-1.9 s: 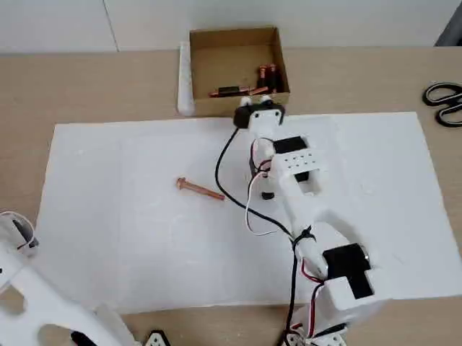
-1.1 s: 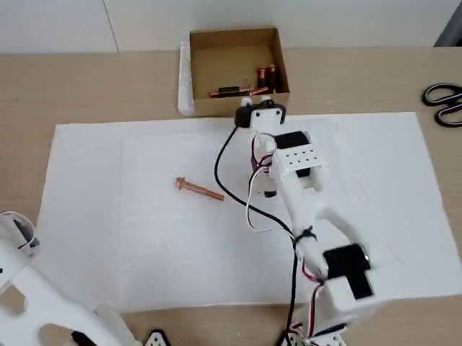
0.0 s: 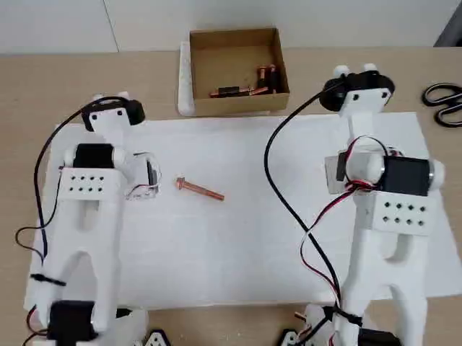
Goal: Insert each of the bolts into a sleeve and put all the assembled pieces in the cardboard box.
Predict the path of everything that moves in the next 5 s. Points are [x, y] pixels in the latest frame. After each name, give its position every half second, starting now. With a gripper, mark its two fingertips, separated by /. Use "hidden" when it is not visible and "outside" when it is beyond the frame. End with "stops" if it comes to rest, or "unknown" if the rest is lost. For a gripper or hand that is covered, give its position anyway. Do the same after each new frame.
copper bolt: [200, 189] [200, 189] [200, 189] [200, 189] [200, 189] [199, 192] [196, 197] [174, 172] [167, 153] [164, 138] [161, 123]
left gripper: [124, 180]/[142, 180] [147, 185]/[166, 172] [166, 192]/[186, 172] [172, 197]/[190, 176] [174, 198]/[191, 179] [179, 194]/[191, 180] [180, 191]/[189, 183] [168, 159]/[179, 158] [162, 138]/[174, 138] [158, 120]/[171, 121] [154, 103]/[167, 103]
right gripper: [343, 174]/[358, 174] [349, 174]/[364, 174] [347, 178]/[362, 178] [347, 179]/[363, 179] [348, 179]/[363, 179] [349, 179]/[364, 179] [349, 179]/[364, 179] [349, 179]/[364, 179] [327, 175]/[343, 174] [301, 170]/[316, 167] [274, 164]/[290, 161]

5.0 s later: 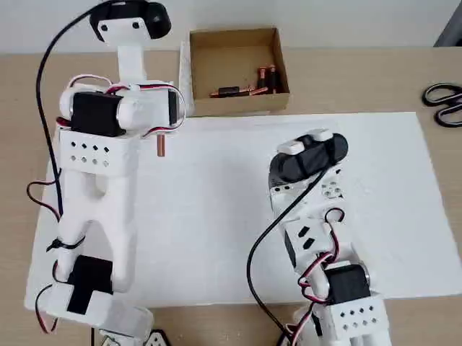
copper bolt: [161, 123] [165, 106] [168, 90] [188, 106] [211, 130] [221, 134] [229, 138] [225, 145] [221, 151] stops
black sleeve: hidden hidden [253, 169] [243, 174] [232, 180] [233, 182] [234, 185] [232, 188] stops
left gripper: [154, 103]/[167, 103] [154, 89]/[171, 89] [154, 75]/[175, 74] [175, 91]/[194, 92] [201, 115]/[218, 117] [212, 118]/[229, 119] [220, 121]/[237, 123] [215, 129]/[233, 130] [212, 136]/[228, 137] [209, 139]/[226, 139] [208, 138]/[225, 138]
right gripper: [274, 164]/[290, 161] [260, 166]/[277, 162] [245, 168]/[263, 164] [233, 173]/[251, 168] [221, 180]/[239, 173] [223, 181]/[240, 173] [224, 183]/[240, 173] [222, 187]/[237, 177] [221, 188]/[235, 178] stops

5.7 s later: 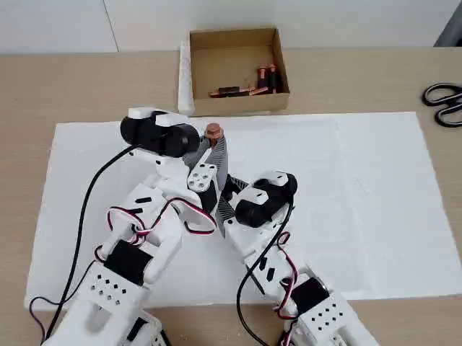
copper bolt: [217, 151] [219, 152] [220, 157] [220, 169] [221, 174] [225, 182] [228, 186] [237, 186] [252, 151] [258, 102] hidden
black sleeve: [230, 188] [230, 188] [229, 189] [227, 190] [227, 191] [229, 190] [230, 189] [237, 186] [252, 151] [252, 88] [235, 48]
left gripper: [206, 137]/[223, 136] [208, 138]/[225, 137] [209, 143]/[226, 143] [208, 155]/[224, 155] [210, 167]/[226, 169] [210, 168]/[228, 171] [208, 162]/[227, 165] [165, 155]/[184, 158] [103, 165]/[122, 167] [104, 191]/[123, 192] [105, 197]/[124, 198]
right gripper: [220, 187]/[232, 176] [220, 187]/[232, 176] [220, 188]/[232, 178] [218, 190]/[231, 180] [218, 191]/[232, 181] [220, 190]/[234, 180] [220, 190]/[234, 180] [226, 185]/[242, 177] [239, 149]/[257, 144] [240, 89]/[258, 84] [225, 47]/[241, 45]

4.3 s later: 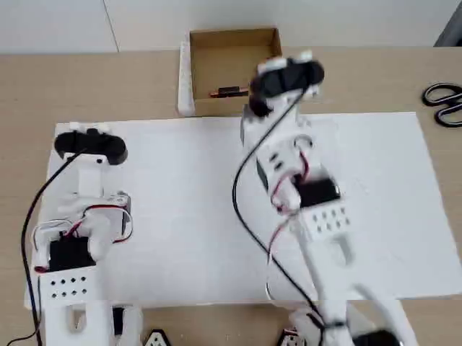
copper bolt: [258, 102] hidden hidden hidden [237, 74] stops
black sleeve: [258, 105] [241, 64] [237, 57] [238, 65] [239, 69] stops
left gripper: [103, 189]/[122, 190] [105, 195]/[124, 196] [105, 197]/[124, 198] [99, 191]/[119, 192] [90, 181]/[110, 182] [81, 191]/[103, 190] [86, 191]/[106, 189] [104, 189]/[120, 189] [113, 204]/[125, 204] [118, 215]/[127, 216] [118, 215]/[127, 216]
right gripper: [246, 105]/[264, 99] [231, 64]/[248, 60] [227, 56]/[245, 53] [236, 42]/[256, 38] [247, 11]/[270, 4] [292, 76]/[329, 73] [312, 147]/[349, 145] [295, 182]/[317, 179] [295, 204]/[306, 201] [293, 215]/[302, 213] [293, 215]/[302, 213]

